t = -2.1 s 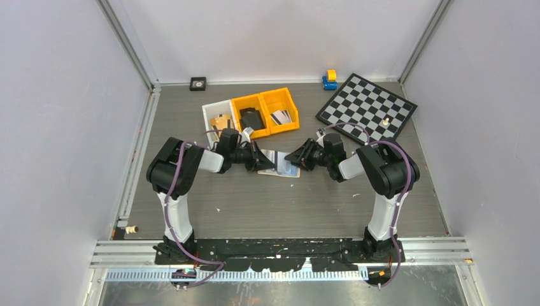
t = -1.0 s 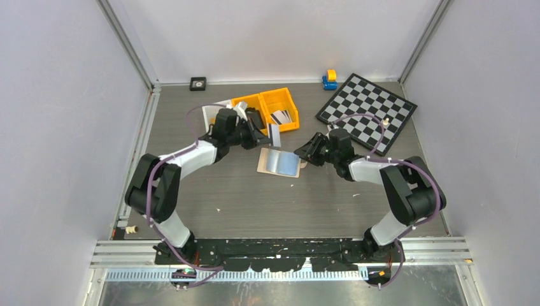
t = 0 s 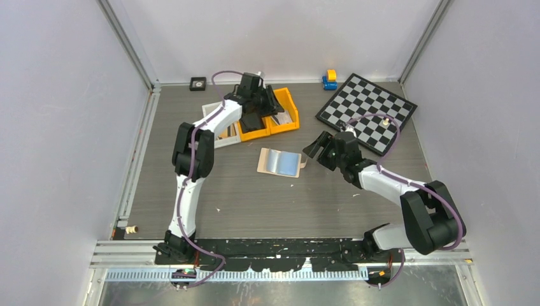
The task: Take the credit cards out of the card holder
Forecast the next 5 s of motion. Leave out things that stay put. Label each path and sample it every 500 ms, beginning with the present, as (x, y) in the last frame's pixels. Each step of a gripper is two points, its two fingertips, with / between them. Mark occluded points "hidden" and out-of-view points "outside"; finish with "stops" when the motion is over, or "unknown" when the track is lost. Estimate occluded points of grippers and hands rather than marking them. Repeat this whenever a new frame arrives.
tan card holder: (279, 163) (279, 163) (279, 163) (276, 163) (283, 163) (292, 164) (287, 165) (282, 166) stops
robot's left gripper: (278, 113)/(284, 111) (265, 131)/(273, 129) (253, 166)/(260, 165) (253, 164)/(253, 164) (263, 166)/(263, 166) (275, 166)/(276, 166) (285, 163)/(285, 162) (290, 164)/(290, 164) (289, 166)/(289, 166) (288, 167)/(289, 166) (281, 164)/(282, 164)
robot's right gripper: (304, 150)/(317, 159) (299, 157)/(310, 162) (307, 160)/(307, 160) (306, 161)/(306, 161) (305, 161)/(305, 161) (304, 162)/(304, 162) (293, 158)/(293, 158) (295, 159)/(295, 159) (298, 160)/(298, 160) (294, 160)/(294, 160) (293, 161)/(293, 161)

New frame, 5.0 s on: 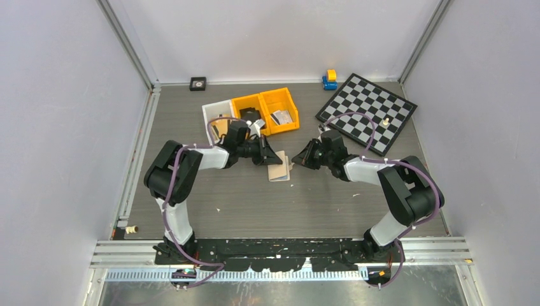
robot's left gripper: (282, 162)/(282, 162) (281, 168)/(281, 168) (279, 164)/(279, 164) (274, 167)/(274, 167) (247, 152)/(265, 153) (208, 150)/(232, 153) (191, 151)/(216, 151) (191, 152)/(215, 151) (193, 153)/(216, 154) (189, 150)/(211, 148) (186, 153)/(209, 153)
robot's right gripper: (293, 161)/(293, 161) (291, 160)/(295, 161) (289, 153)/(292, 154) (291, 153)/(297, 154) (301, 147)/(316, 147) (345, 142)/(369, 147) (361, 148)/(381, 155) (357, 143)/(378, 150) stops

